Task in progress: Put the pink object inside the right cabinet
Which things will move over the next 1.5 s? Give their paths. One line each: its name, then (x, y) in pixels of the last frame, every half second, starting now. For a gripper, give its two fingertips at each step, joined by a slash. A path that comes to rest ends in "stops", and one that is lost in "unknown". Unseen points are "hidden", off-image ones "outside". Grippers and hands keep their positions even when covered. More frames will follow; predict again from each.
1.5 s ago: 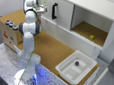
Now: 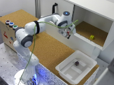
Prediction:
pink block: (68, 33) (76, 32) (80, 32) (83, 31)
gripper: (70, 33)/(68, 31) (78, 32)/(76, 31) (84, 31)/(82, 30) (85, 31)/(83, 30)

